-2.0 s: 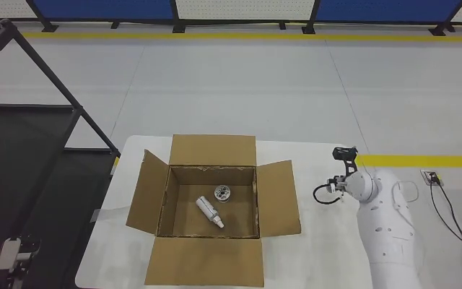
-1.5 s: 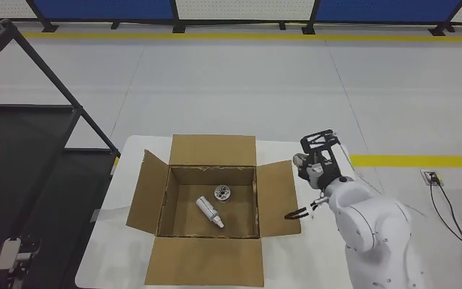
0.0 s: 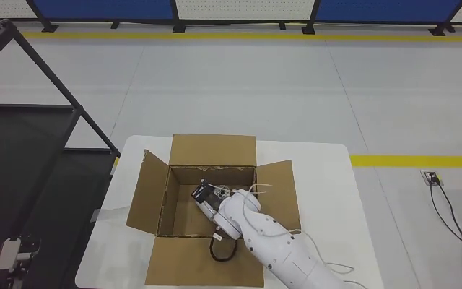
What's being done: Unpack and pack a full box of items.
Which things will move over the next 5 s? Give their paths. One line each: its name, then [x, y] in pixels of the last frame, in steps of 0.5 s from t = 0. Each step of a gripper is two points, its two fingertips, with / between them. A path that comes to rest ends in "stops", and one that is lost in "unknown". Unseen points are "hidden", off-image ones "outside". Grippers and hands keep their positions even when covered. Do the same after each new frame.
robot's left gripper: [24, 236]/[12, 241] [24, 236]/[12, 241] [24, 236]/[12, 241] [25, 235]/[13, 241] [84, 212]/[110, 214] [134, 206]/[166, 214] [162, 208]/[195, 220] [169, 210]/[203, 220] [168, 210]/[201, 218] [158, 211]/[189, 215] [153, 212]/[183, 213]
robot's right gripper: [220, 213]/[229, 203] [212, 212]/[227, 196] [203, 204]/[237, 177] [202, 203]/[242, 172] [227, 186]/[272, 160] [288, 180]/[323, 177] [269, 196]/[294, 185] [253, 199]/[265, 184] [237, 195]/[251, 180] [224, 198]/[246, 180] [223, 197]/[246, 180]

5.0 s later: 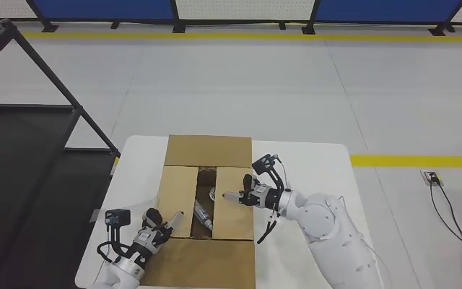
robot's left gripper: [153, 212]/[183, 213] [157, 212]/[187, 214] [155, 211]/[185, 212] [155, 212]/[185, 213] [150, 209]/[177, 211] [107, 223]/[130, 233] [104, 251]/[126, 259] [124, 267]/[144, 280] [133, 256]/[147, 270] [127, 233]/[145, 242] [131, 213]/[156, 215]
robot's right gripper: [223, 197]/[246, 180] [218, 199]/[243, 181] [213, 206]/[236, 185] [206, 216]/[229, 193] [212, 204]/[235, 182] [230, 175]/[253, 162] [235, 162]/[256, 157] [230, 147]/[256, 148] [233, 146]/[249, 149] [236, 146]/[248, 144] [232, 156]/[246, 149]

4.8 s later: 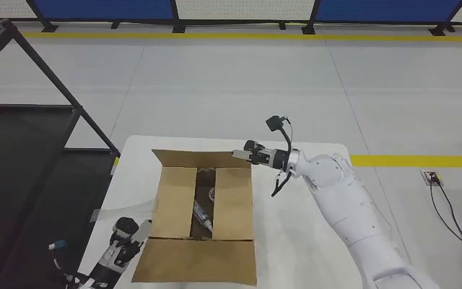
robot's left gripper: [128, 220]/[151, 222] [121, 229]/[144, 235] [133, 269]/[150, 286] [149, 253]/[163, 277] [151, 220]/[179, 236] [157, 205]/[188, 213] [160, 199]/[192, 204] [137, 191]/[166, 189] [88, 210]/[115, 201] [90, 213]/[116, 201] [109, 218]/[132, 200]
robot's right gripper: [233, 153]/[246, 147] [230, 161]/[245, 152] [224, 171]/[241, 159] [219, 180]/[239, 168] [215, 173]/[237, 167] [213, 176]/[237, 175] [203, 184]/[228, 183] [208, 193]/[229, 192] [213, 196]/[230, 196] [214, 195]/[230, 196] [218, 194]/[234, 199]

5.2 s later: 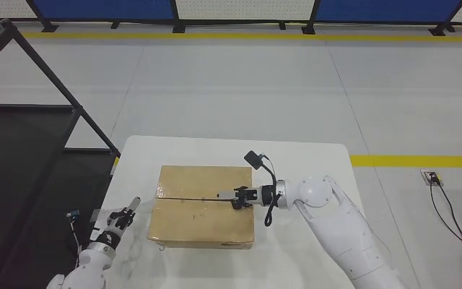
clear tape strip: [123, 212] [123, 212] [122, 211] [117, 203] [98, 187] [91, 171] [117, 158] [168, 160] [193, 168] [196, 173] [196, 173]
robot's left gripper: [118, 216]/[139, 197] [126, 225]/[141, 203] [137, 216]/[138, 189] [131, 203]/[122, 175] [114, 188]/[101, 167] [106, 179]/[104, 165] [122, 173]/[132, 167] [149, 174]/[168, 173] [170, 178]/[193, 179] [149, 172]/[166, 170] [94, 192]/[99, 182]
robot's right gripper: [218, 195]/[234, 199] [217, 193]/[232, 198] [216, 193]/[232, 197] [215, 193]/[231, 197] [215, 194]/[231, 198] [217, 191]/[233, 196] [220, 187]/[234, 193] [229, 183]/[240, 190] [240, 180]/[248, 187] [238, 170]/[248, 177] [232, 146]/[252, 154]

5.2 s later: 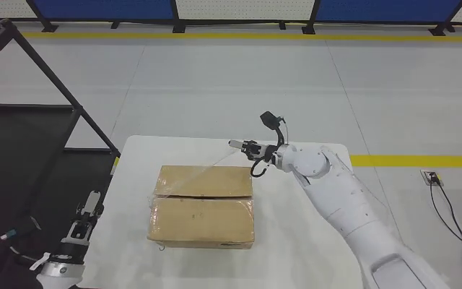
clear tape strip: [196, 173] [196, 173] [196, 173] [197, 175] [198, 180] [199, 189] [200, 197] [202, 198] stops
robot's left gripper: [92, 202]/[96, 192] [96, 209]/[99, 198] [99, 209]/[103, 198] [108, 205]/[115, 193] [114, 201]/[122, 191] [126, 196]/[136, 189] [138, 192]/[151, 185] [143, 190]/[156, 182] [145, 189]/[158, 180] [148, 190]/[161, 181] [148, 190]/[162, 181]
robot's right gripper: [229, 142]/[250, 151] [226, 142]/[241, 149] [234, 144]/[235, 144] [234, 147]/[234, 147] [236, 155]/[236, 155] [240, 176]/[240, 176] [241, 183]/[241, 183] [249, 184]/[249, 184] [250, 184]/[250, 184] [255, 187]/[255, 187] [255, 187]/[258, 189]

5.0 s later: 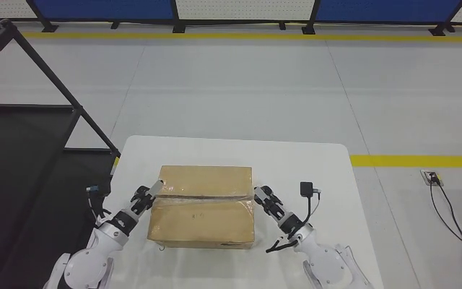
robot's left gripper: [148, 190]/[162, 181] [150, 189]/[164, 180] [150, 190]/[165, 180] [151, 189]/[165, 179] [144, 187]/[156, 177] [134, 191]/[143, 181] [133, 193]/[142, 181] [134, 192]/[144, 181] [133, 192]/[141, 180] [119, 199]/[123, 185] [108, 207]/[109, 192]
robot's right gripper: [255, 187]/[258, 189] [259, 188]/[264, 191] [256, 190]/[260, 192] [258, 190]/[268, 195] [267, 190]/[274, 184] [234, 184]/[246, 185] [229, 189]/[241, 190] [229, 189]/[242, 195] [217, 195]/[232, 196] [199, 192]/[217, 196] [179, 194]/[200, 196]

